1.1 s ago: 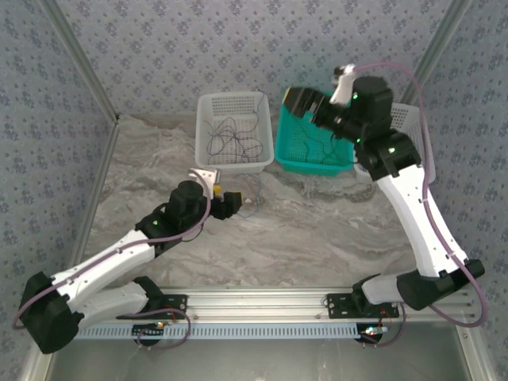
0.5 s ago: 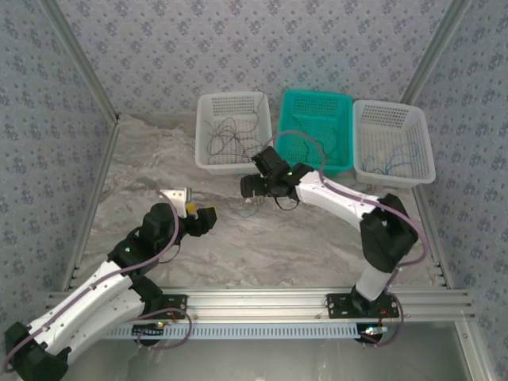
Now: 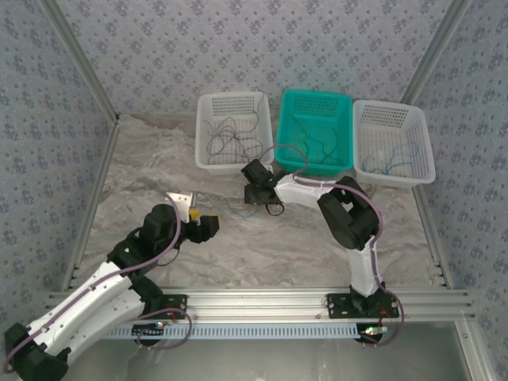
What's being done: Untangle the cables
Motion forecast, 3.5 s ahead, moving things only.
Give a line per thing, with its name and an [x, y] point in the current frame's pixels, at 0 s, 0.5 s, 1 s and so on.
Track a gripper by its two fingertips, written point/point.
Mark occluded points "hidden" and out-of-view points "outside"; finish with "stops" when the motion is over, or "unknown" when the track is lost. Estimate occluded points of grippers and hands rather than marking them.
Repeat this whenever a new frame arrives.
thin blue cable: [245, 196] [253, 198] [279, 179] [320, 169] [362, 159] [379, 155] stops
robot's left gripper: [199, 213]/[217, 217] [202, 211]/[220, 215] [229, 216]/[240, 228] [258, 194]/[268, 211] [261, 197]/[272, 214] [255, 195]/[268, 210] [186, 181]/[212, 185] [134, 197]/[160, 192]
robot's right gripper: [252, 195]/[269, 195] [268, 197]/[268, 197] [291, 170]/[291, 170] [370, 107]/[370, 107] [388, 117]/[388, 117] [380, 125]/[397, 135] [338, 156]/[361, 161] [339, 174]/[368, 178]

